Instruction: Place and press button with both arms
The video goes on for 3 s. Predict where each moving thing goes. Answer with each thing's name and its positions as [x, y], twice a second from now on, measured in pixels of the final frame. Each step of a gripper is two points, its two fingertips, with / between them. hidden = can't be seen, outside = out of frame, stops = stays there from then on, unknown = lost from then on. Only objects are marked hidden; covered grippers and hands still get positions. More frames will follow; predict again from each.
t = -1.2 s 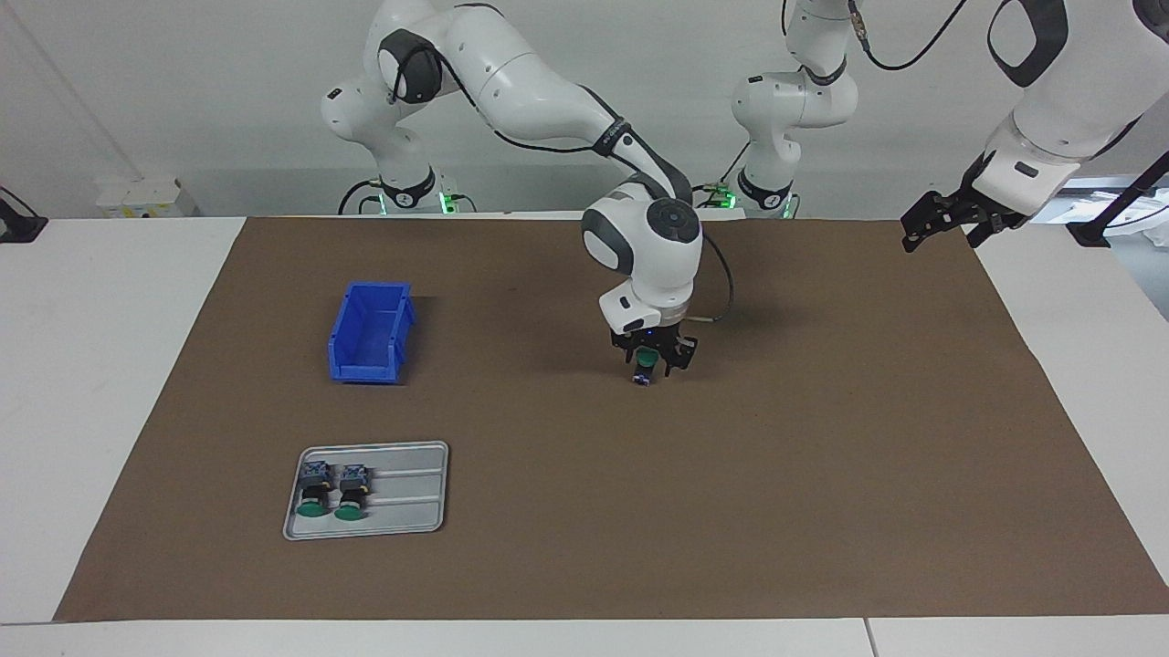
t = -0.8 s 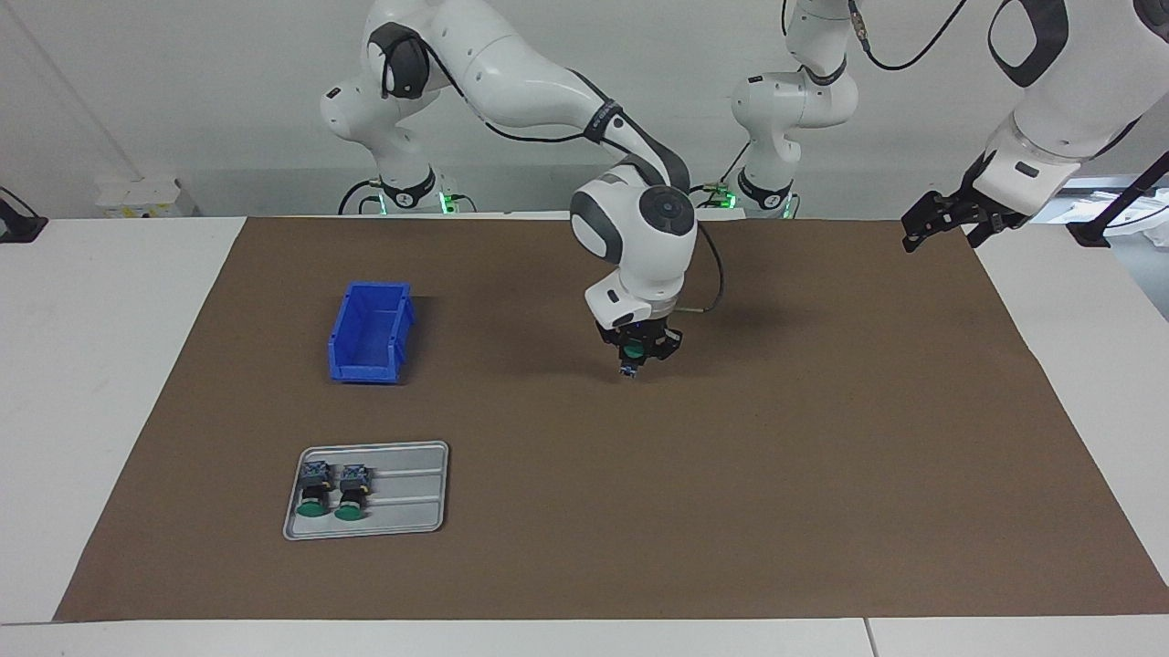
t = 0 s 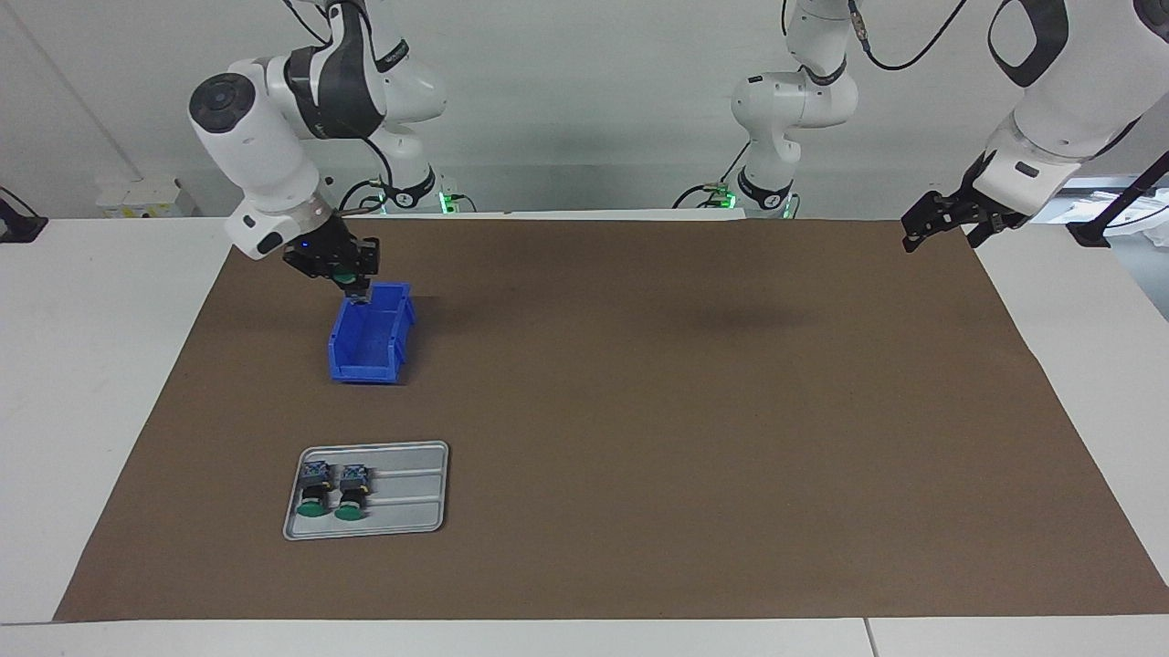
green push button: [353, 287] [353, 300] [362, 331] [370, 335] stops
robot's right gripper: [346, 285]/[367, 284] [349, 303]/[367, 300] [356, 330]/[374, 327] [362, 330]/[388, 326] [316, 305]/[372, 298] [222, 247]/[288, 245] [207, 252]/[275, 252]

